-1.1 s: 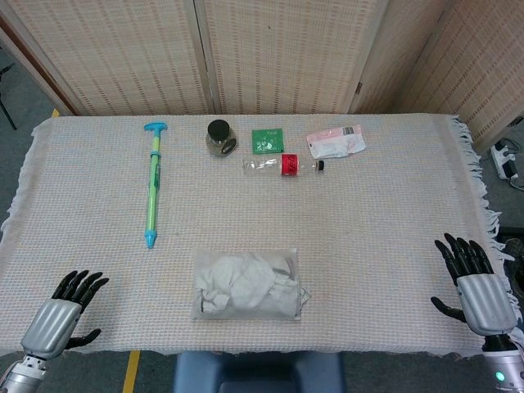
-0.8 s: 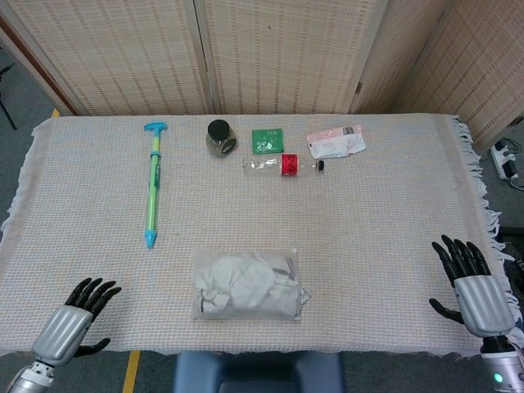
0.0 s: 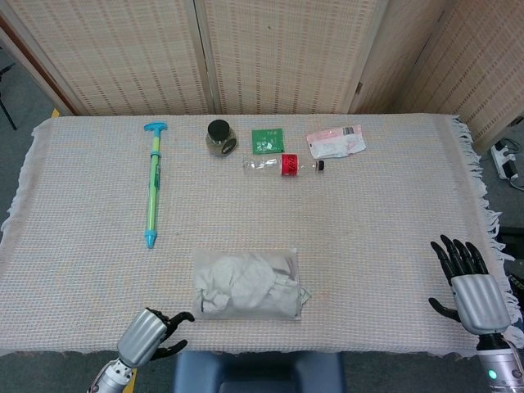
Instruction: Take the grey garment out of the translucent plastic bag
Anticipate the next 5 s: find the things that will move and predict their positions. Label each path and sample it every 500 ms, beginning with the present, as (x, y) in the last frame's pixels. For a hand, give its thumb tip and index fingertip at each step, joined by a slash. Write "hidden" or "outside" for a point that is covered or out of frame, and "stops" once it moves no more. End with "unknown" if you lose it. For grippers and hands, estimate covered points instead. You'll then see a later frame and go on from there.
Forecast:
left robot hand: (187, 341)/(194, 319) (201, 328)/(208, 311) (204, 321)/(209, 306) (204, 317)/(207, 309) (201, 316)/(203, 309) (197, 311)/(199, 304) (193, 305)/(196, 299) (191, 301)/(194, 294) (191, 298)/(193, 291) (187, 295)/(190, 288) (185, 291)/(189, 284)
right robot hand: (429, 299)/(431, 242) (430, 299)/(431, 242) (428, 300)/(428, 243) (424, 303)/(424, 245) (394, 303)/(386, 257) (338, 311)/(333, 290) (312, 309)/(308, 296) (305, 311)/(301, 297) (296, 311)/(293, 299) (294, 305)/(294, 300) (303, 297)/(303, 291)

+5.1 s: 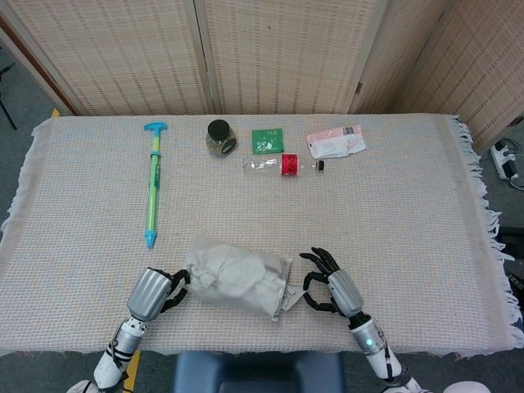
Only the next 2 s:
translucent plastic bag: (237, 278) (228, 274) (207, 250) (195, 239) (196, 241)
grey garment: (240, 279) (244, 282) (292, 276) (332, 273) (341, 270)
left robot hand: (185, 290)/(188, 283) (174, 274)/(176, 267) (152, 254)/(153, 248) (142, 249)/(143, 234) (151, 257)/(151, 230)
right robot hand: (305, 295)/(305, 289) (338, 280)/(339, 275) (392, 259)/(393, 254) (431, 243)/(430, 232) (436, 241)/(432, 220)

